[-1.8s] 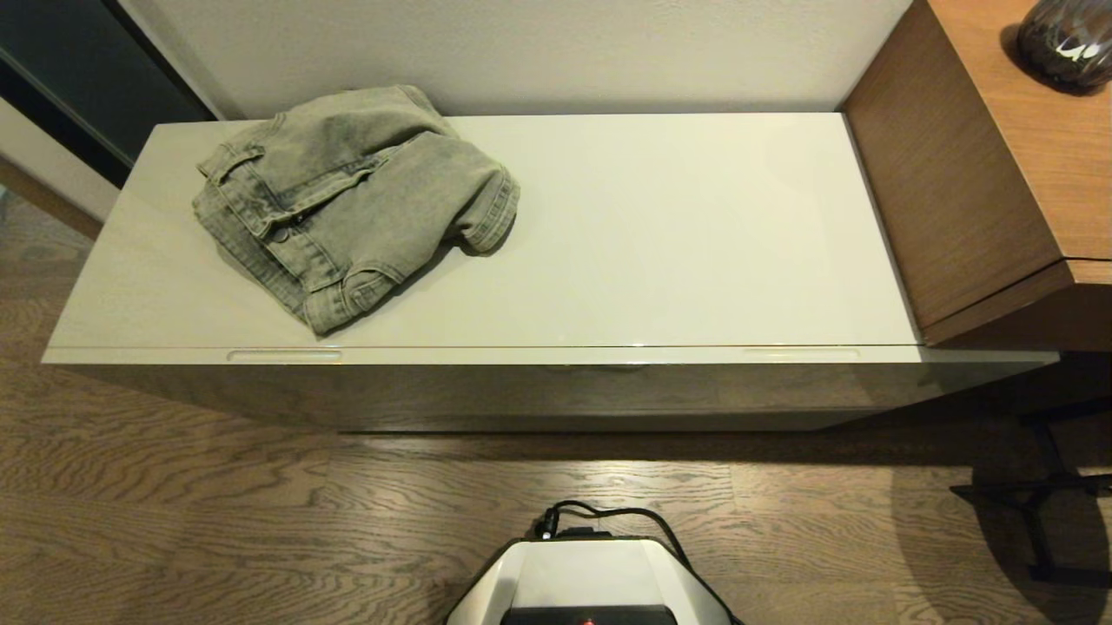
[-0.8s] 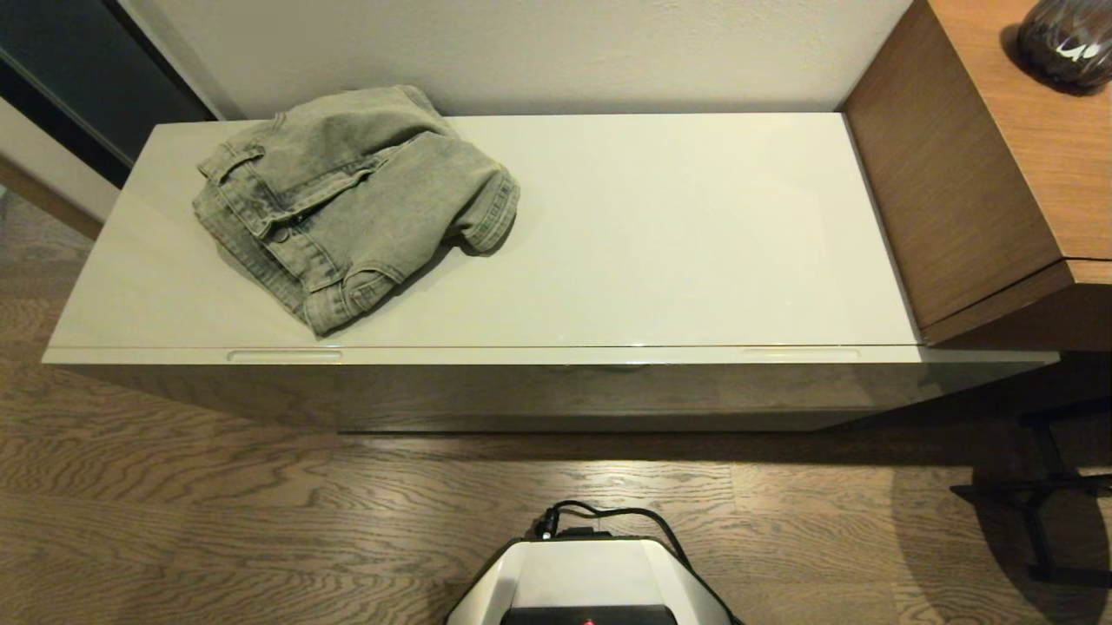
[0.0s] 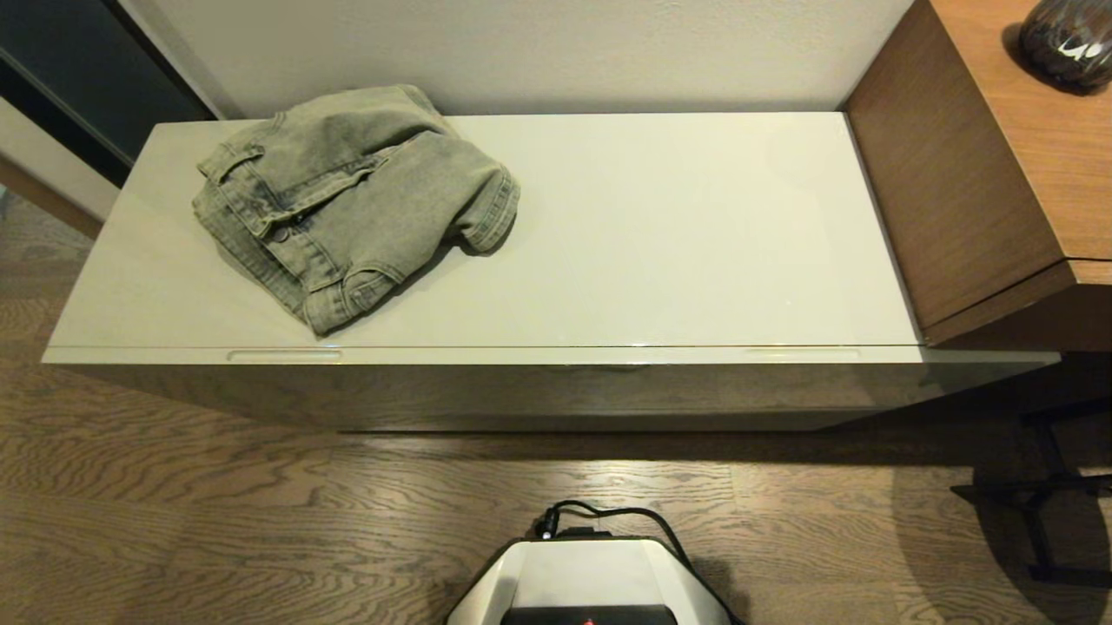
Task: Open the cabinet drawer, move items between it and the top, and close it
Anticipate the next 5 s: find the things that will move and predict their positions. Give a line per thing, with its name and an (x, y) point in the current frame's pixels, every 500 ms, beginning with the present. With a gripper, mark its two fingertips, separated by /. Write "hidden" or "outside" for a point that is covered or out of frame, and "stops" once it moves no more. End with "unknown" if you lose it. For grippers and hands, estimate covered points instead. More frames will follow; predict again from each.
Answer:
white cabinet drawer: (553, 380) (553, 380) (553, 380) (553, 380) (553, 380) (553, 380) (553, 380) (552, 384) (551, 394) (549, 427) (549, 470)
right gripper: outside outside (910, 338)/(911, 348) (868, 368)/(868, 377) (827, 362)/(827, 370) (795, 362)/(795, 370) (777, 349)/(777, 356) (777, 360)/(777, 367) (778, 394)/(778, 401) (808, 482)/(808, 491) outside

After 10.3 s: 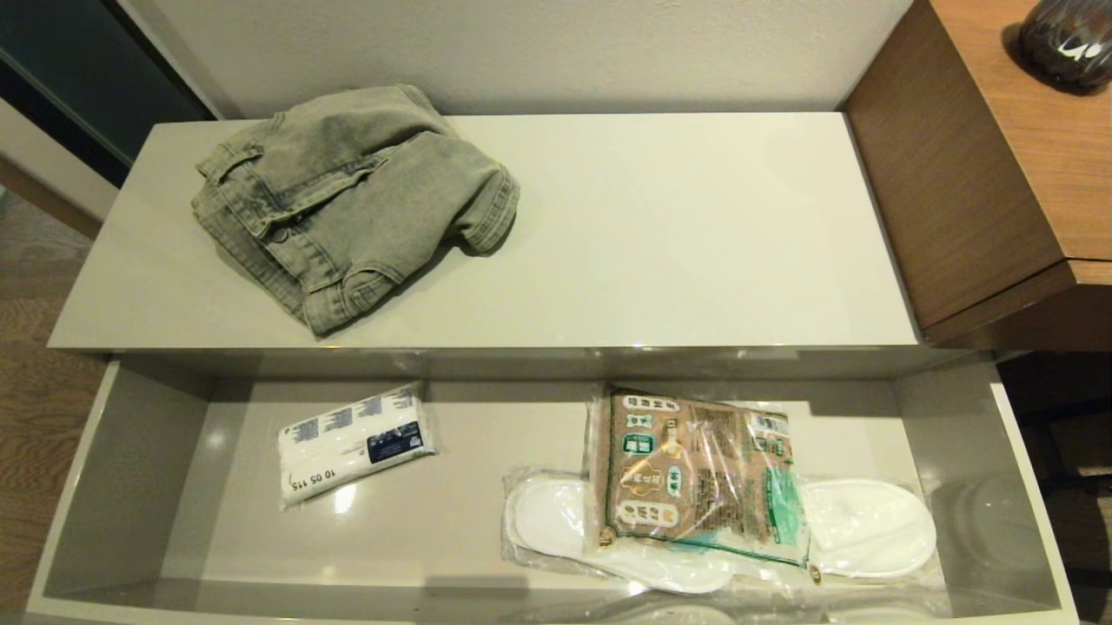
left gripper: outside outside outside outside outside outside outside (330, 214)/(321, 224) (316, 198)/(257, 234) (308, 205)/(222, 244) (316, 216)/(236, 253)

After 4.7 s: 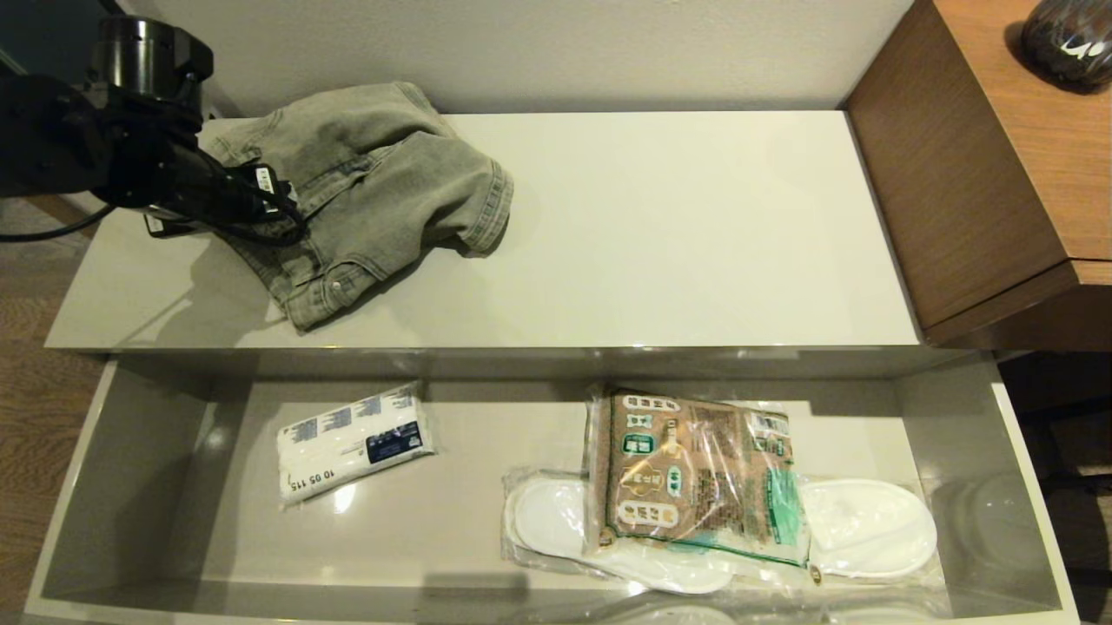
grey-green denim shorts: (344, 196) (346, 198) (354, 207) (384, 215) (396, 215) (408, 213) (416, 216) (379, 246) (175, 403) (188, 521) (160, 567)
left gripper: (308, 212)/(219, 248) (320, 218)/(244, 256) (328, 229)/(248, 269) (353, 244)/(281, 285) (365, 243)/(291, 288) (373, 253)/(314, 286) (375, 260)/(335, 283) (320, 236)/(302, 248) outside outside outside

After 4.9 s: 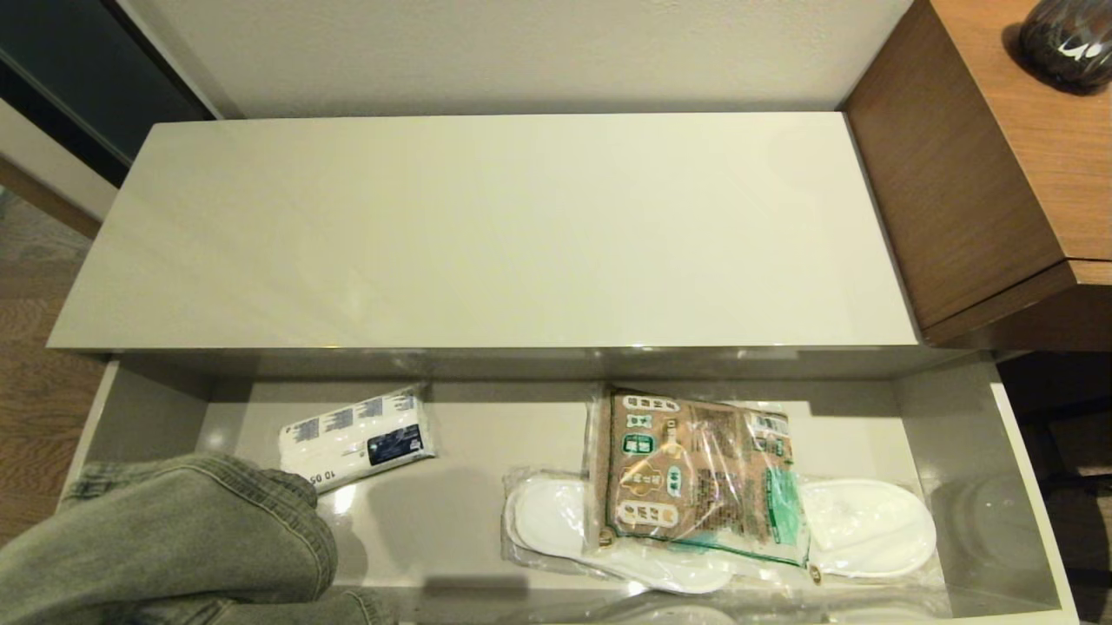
grey-green denim shorts: (153, 571) (208, 542) (242, 543) (273, 546) (302, 538) (315, 530) (320, 524) stops
left gripper: outside (43, 594)/(40, 611) (112, 602)/(108, 616) (185, 611)/(182, 622) (265, 541)/(261, 550) (315, 494)/(308, 508) (346, 476)/(333, 498) (368, 459)/(350, 489) (311, 504)/(285, 532) (201, 609)/(174, 623) outside

